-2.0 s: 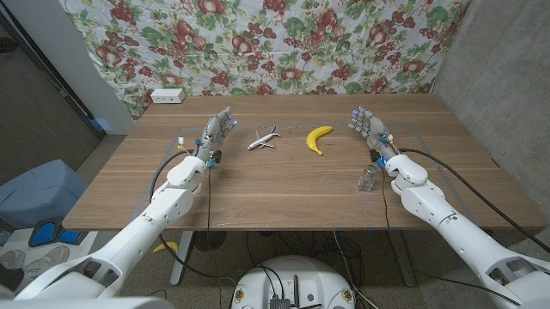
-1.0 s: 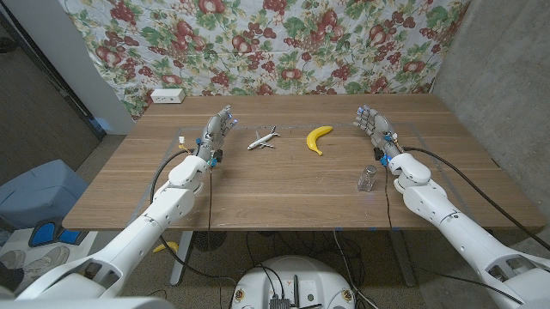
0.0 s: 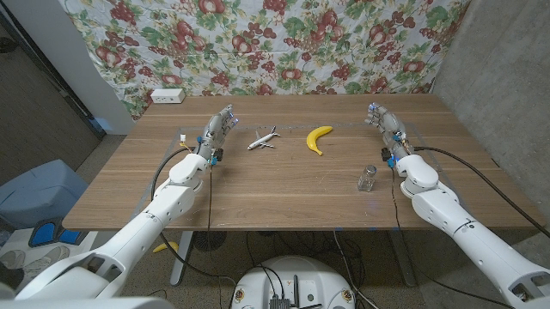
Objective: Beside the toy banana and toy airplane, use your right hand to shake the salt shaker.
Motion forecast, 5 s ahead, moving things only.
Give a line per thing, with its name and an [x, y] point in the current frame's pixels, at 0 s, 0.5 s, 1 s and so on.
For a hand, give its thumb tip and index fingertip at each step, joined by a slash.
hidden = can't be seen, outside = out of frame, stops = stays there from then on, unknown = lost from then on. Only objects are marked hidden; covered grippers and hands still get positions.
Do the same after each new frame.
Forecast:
right robot hand: [381, 112]/[373, 104] [384, 112]/[377, 105] [387, 114]/[380, 106] [390, 116]/[382, 109] [392, 119]/[385, 112] [393, 122]/[385, 114] [394, 125]/[387, 118] [396, 127]/[388, 121] [398, 131]/[390, 124] [400, 134]/[392, 127] [401, 138]/[393, 130]

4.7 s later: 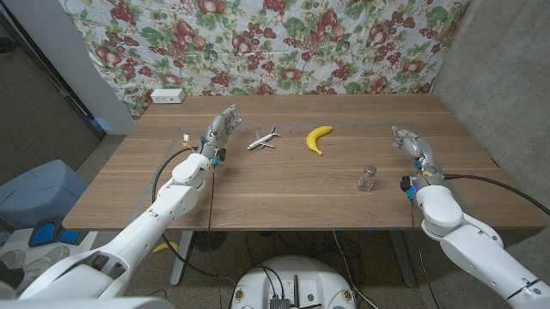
right robot hand: [400, 136]/[393, 128] [401, 139]/[393, 131] [401, 142]/[394, 135] [401, 145]/[394, 137] [402, 149]/[395, 142] [401, 153]/[394, 145] [399, 156]/[394, 149] [395, 159]/[394, 153] [392, 162]/[394, 157] [387, 165]/[390, 159] [383, 166]/[388, 162]

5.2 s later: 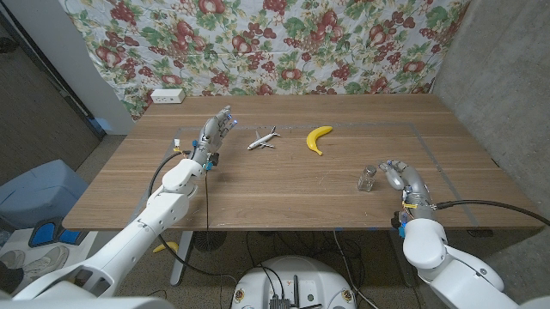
right robot hand: [382, 167]/[388, 162] [377, 168]/[386, 164] [374, 171]/[385, 165] [372, 173]/[384, 167] [369, 176]/[383, 168] [367, 177]/[382, 170] [365, 179]/[382, 172] [362, 180]/[379, 173] stops

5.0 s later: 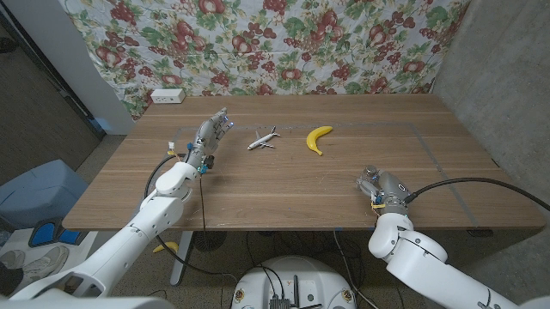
clear glass salt shaker: [367, 179] [367, 179] [364, 179] [366, 177] [365, 173] [366, 169] [368, 164] [370, 158] [370, 152] [368, 148] [367, 142]
right robot hand: [359, 181]/[375, 173] [359, 180]/[375, 173] [358, 180]/[372, 173] [359, 180]/[373, 172] [360, 176]/[373, 169] [362, 172]/[374, 165] [363, 168]/[375, 160] [365, 162]/[376, 154] [366, 156]/[376, 147] [366, 151]/[375, 142] [365, 145]/[374, 137]

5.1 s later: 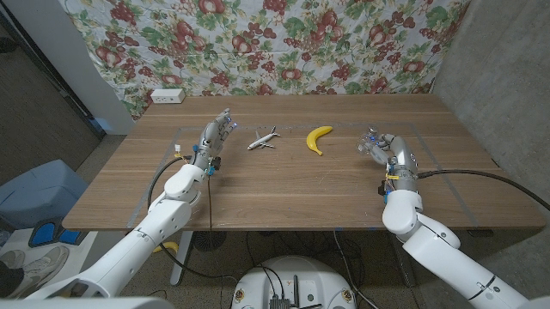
clear glass salt shaker: [367, 141] [365, 135] [363, 130] [362, 128] [361, 126] [365, 123] [372, 120] [375, 119] [367, 122] [361, 125] [360, 126]
right robot hand: [364, 143]/[374, 136] [363, 138]/[372, 130] [363, 133]/[371, 126] [362, 131]/[370, 124] [361, 129]/[368, 122] [365, 126]/[372, 119] [371, 124]/[379, 117] [374, 124]/[382, 116] [368, 126]/[375, 118] [362, 128]/[369, 120] [362, 128]/[368, 121]

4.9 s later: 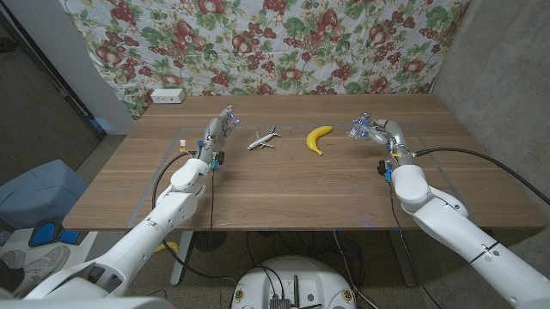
clear glass salt shaker: [359, 126] [363, 124] [369, 121] [371, 120] [366, 122] [362, 124] [363, 124] [369, 120] [372, 118] [367, 122] [365, 123]
right robot hand: [362, 129]/[368, 121] [364, 127]/[371, 119] [369, 125]/[377, 117] [371, 124]/[378, 116] [367, 125]/[374, 118] [364, 127]/[371, 120] [364, 127]/[371, 120] [369, 124]/[376, 117] [372, 123]/[380, 115] [368, 125]/[375, 118] [366, 126]/[373, 119]

